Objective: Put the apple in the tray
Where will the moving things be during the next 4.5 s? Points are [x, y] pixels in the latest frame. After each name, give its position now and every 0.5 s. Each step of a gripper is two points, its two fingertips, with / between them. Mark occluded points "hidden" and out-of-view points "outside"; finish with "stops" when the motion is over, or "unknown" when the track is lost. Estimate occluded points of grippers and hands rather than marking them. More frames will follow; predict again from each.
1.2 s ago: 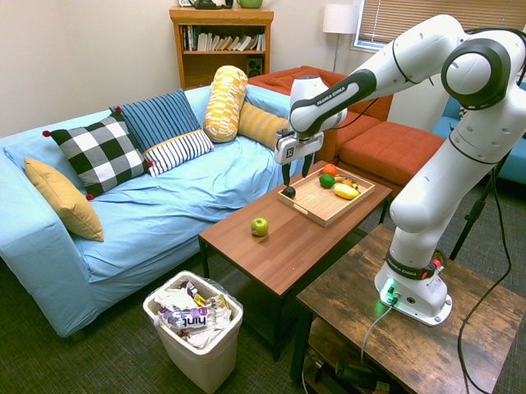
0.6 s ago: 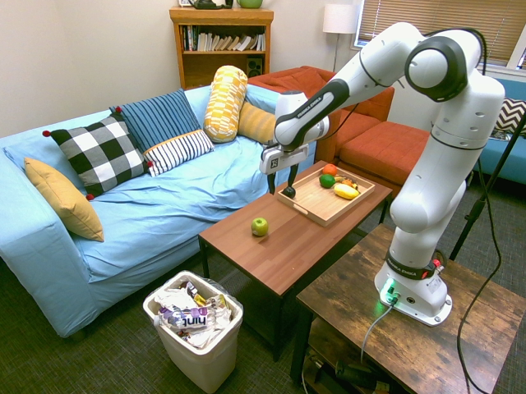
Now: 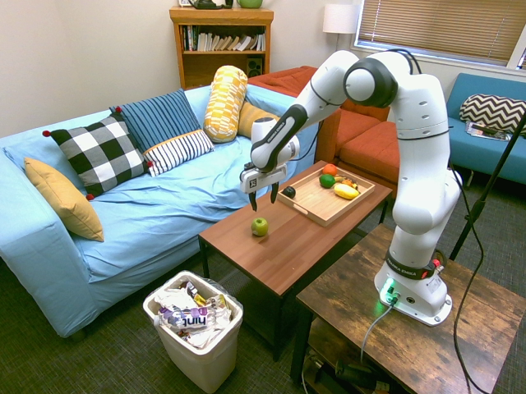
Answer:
green apple: [260, 227] [260, 227] [260, 227] [259, 223] [258, 217] [285, 189] [309, 180] [314, 189] stops
robot gripper: [255, 211]/[273, 203] [250, 220]/[267, 212] [251, 229]/[269, 220] [252, 229]/[269, 221] [252, 225]/[268, 218] [278, 196]/[294, 192] [302, 186]/[318, 184] [307, 194]/[323, 192] [307, 197]/[323, 196] [306, 192]/[325, 191]

